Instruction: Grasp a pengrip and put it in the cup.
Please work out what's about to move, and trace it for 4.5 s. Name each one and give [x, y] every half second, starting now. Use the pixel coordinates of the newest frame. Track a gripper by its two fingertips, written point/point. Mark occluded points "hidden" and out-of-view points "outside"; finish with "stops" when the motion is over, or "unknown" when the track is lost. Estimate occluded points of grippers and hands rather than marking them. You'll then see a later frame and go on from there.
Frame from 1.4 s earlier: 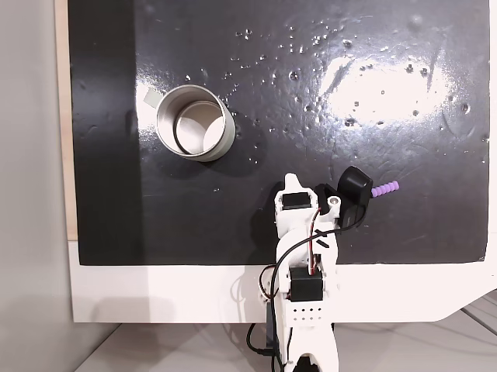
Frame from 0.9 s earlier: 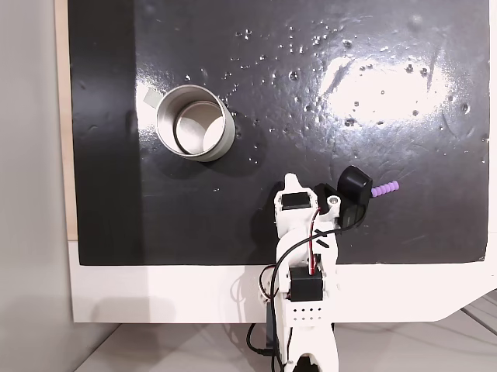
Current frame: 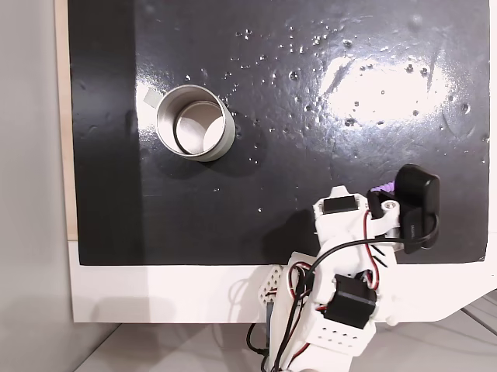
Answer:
gripper: [347, 191]/[347, 190] [393, 186]/[392, 181] [405, 191]/[400, 171] [405, 195]/[400, 176] [398, 194]/[393, 178] [393, 193]/[393, 192] [363, 155]/[362, 154] [271, 117]/[271, 116] [189, 107]/[188, 106] [187, 111]/[170, 88]

